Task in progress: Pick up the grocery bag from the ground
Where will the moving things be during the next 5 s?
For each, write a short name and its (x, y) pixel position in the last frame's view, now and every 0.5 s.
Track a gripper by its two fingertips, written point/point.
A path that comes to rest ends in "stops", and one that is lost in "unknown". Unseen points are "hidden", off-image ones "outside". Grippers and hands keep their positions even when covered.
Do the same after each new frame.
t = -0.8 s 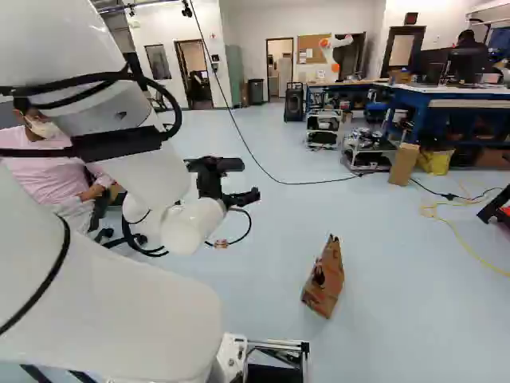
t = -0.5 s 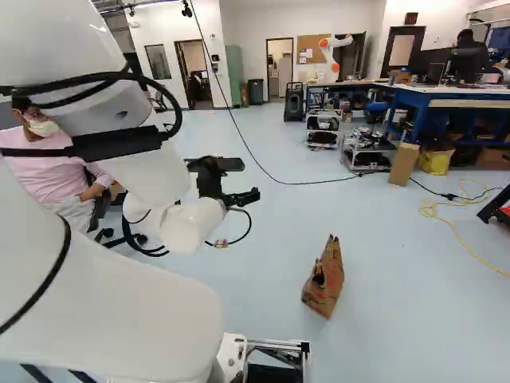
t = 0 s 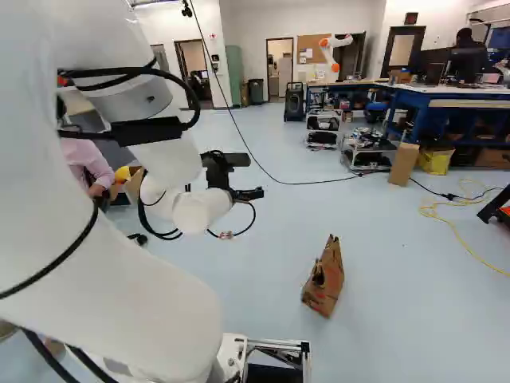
black two-finger gripper: (262, 191)/(218, 187) (273, 190)/(233, 184) (290, 191)/(253, 182) (307, 199)/(274, 187) (323, 209)/(294, 194) (337, 222)/(310, 207) (343, 233)/(317, 218) (342, 248)/(317, 233) (339, 262)/(314, 249) (334, 265)/(315, 255) (328, 263)/(320, 258)

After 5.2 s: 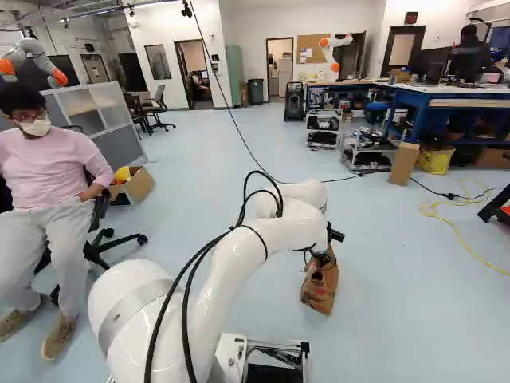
brown paper grocery bag: (320, 277) (320, 276) (323, 268) (325, 255) (324, 242) (323, 228) (316, 221) (307, 214) (298, 207) (287, 202) (273, 198)
black two-finger gripper: (326, 262)/(322, 259) (325, 261)/(322, 259) (328, 254)/(325, 252) (330, 242)/(326, 240) (327, 228)/(324, 226) (324, 214)/(321, 213) (315, 207)/(311, 205) (304, 201)/(300, 199) (292, 195)/(288, 193) (279, 191)/(275, 190) (266, 190)/(261, 189)

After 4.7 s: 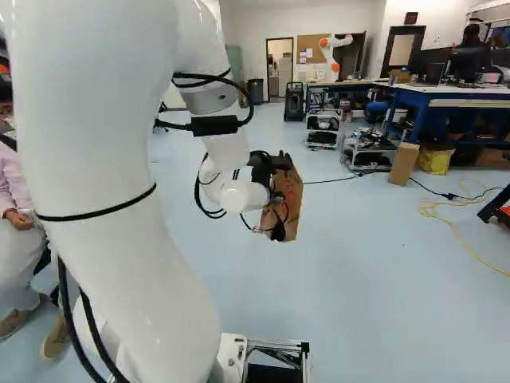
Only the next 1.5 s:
brown paper grocery bag: (282, 199) (267, 197) (253, 195) (244, 193)
black two-finger gripper: (274, 190)/(270, 188) (260, 190)/(256, 189) (246, 191)/(241, 190) (237, 191)/(233, 190)

